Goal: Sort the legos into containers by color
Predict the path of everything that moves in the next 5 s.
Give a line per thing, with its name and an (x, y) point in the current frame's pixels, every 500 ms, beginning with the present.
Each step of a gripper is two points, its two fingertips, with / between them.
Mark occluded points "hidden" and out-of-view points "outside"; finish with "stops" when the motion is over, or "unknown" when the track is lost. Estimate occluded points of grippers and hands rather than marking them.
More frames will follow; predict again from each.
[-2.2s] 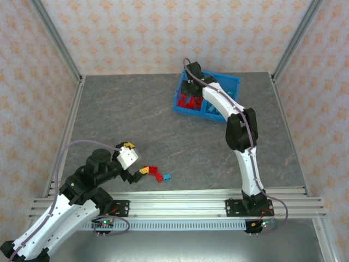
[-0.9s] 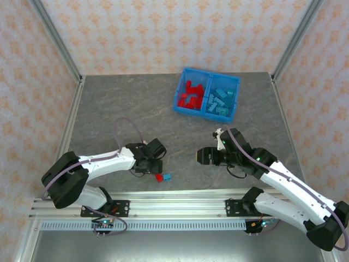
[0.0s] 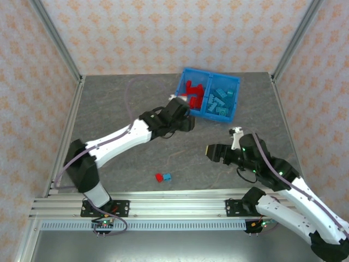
small blue lego brick: (167, 177) (167, 177) (167, 177) (167, 177) (167, 177) hidden hidden hidden hidden hidden (216, 96)
robot's left gripper: (179, 119)/(191, 121) (205, 87)/(216, 89) (185, 81)/(198, 82) (186, 72)/(206, 74) (146, 121)/(163, 138) (144, 166)/(143, 190) (147, 167)/(145, 190) (148, 167)/(146, 190) (148, 164)/(148, 187) (148, 164)/(148, 187) (145, 150)/(154, 170)
robot's right gripper: (207, 148)/(219, 149) (223, 146)/(236, 149) (224, 146)/(237, 149) (220, 147)/(232, 150) (184, 165)/(197, 164) (162, 177)/(174, 172) (162, 181)/(172, 176) (166, 175)/(171, 173) (190, 132)/(195, 132) (222, 95)/(228, 97) (218, 91)/(228, 95)

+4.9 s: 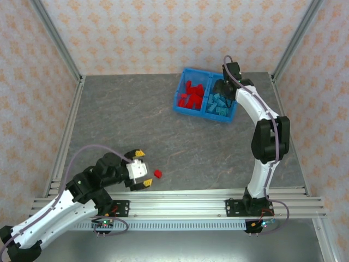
small red lego brick: (158, 174) (158, 174) (158, 175) (160, 174) hidden hidden hidden hidden (193, 85) stops
robot's left gripper: (145, 156)/(151, 178) (149, 148)/(167, 157) (148, 173)/(163, 168) (154, 174)/(166, 165) (158, 175)/(163, 172) (170, 128)/(175, 126) (188, 87)/(192, 86) (183, 77)/(193, 76) (154, 96)/(172, 100) (114, 123)/(137, 124) (95, 132)/(115, 128)
robot's right gripper: (217, 89)/(228, 93) (208, 120)/(221, 124) (208, 156)/(221, 159) (198, 170)/(212, 168) (199, 167)/(213, 166) (203, 155)/(219, 155) (208, 145)/(225, 147) (213, 145)/(230, 147) (234, 132)/(256, 138) (245, 126)/(263, 133) (242, 120)/(260, 127)

